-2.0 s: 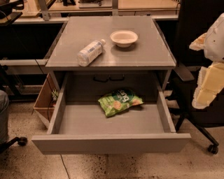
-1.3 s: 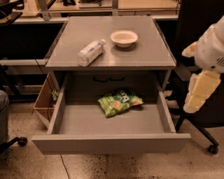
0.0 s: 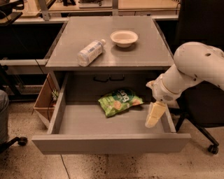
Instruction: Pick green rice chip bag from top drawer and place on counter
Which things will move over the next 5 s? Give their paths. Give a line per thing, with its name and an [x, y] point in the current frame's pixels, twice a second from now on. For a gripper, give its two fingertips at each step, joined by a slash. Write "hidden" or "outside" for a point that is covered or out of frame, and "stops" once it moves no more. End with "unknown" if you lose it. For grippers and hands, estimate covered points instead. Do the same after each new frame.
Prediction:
green rice chip bag: [120, 102] [120, 102] [120, 102] [120, 102] [120, 102] [119, 103] [118, 104] [113, 107] [115, 109] [123, 109] [135, 105]
robot gripper: [149, 126]/[147, 85] [143, 122]/[144, 84] [138, 119]/[140, 84] [131, 116]/[136, 84] [123, 115]/[132, 87] [120, 114]/[129, 89] [116, 114]/[125, 92] [117, 111]/[123, 98] [122, 107]/[125, 101] [131, 103]/[133, 99] [144, 97]/[146, 94]

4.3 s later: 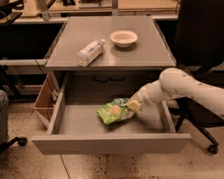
green rice chip bag: [118, 110] [131, 106] [144, 102] [152, 99] [155, 94] [165, 75] [167, 60] [158, 48] [145, 45] [133, 48] [124, 51]
robot gripper: [126, 105]/[128, 101] [140, 99]/[142, 95] [153, 93]/[155, 90] [161, 90]/[163, 86] [164, 84]/[166, 81] [174, 64]/[176, 60] [177, 48]/[179, 44] [168, 36]/[170, 32] [155, 34]/[157, 31] [142, 38]/[144, 35] [133, 43]/[135, 39]

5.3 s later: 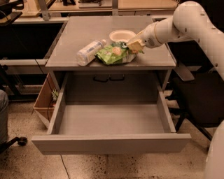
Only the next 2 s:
robot gripper: [127, 46]/[129, 42] [127, 52]/[136, 34] [126, 59]/[142, 27] [151, 58]/[167, 20] [176, 57]/[193, 13]

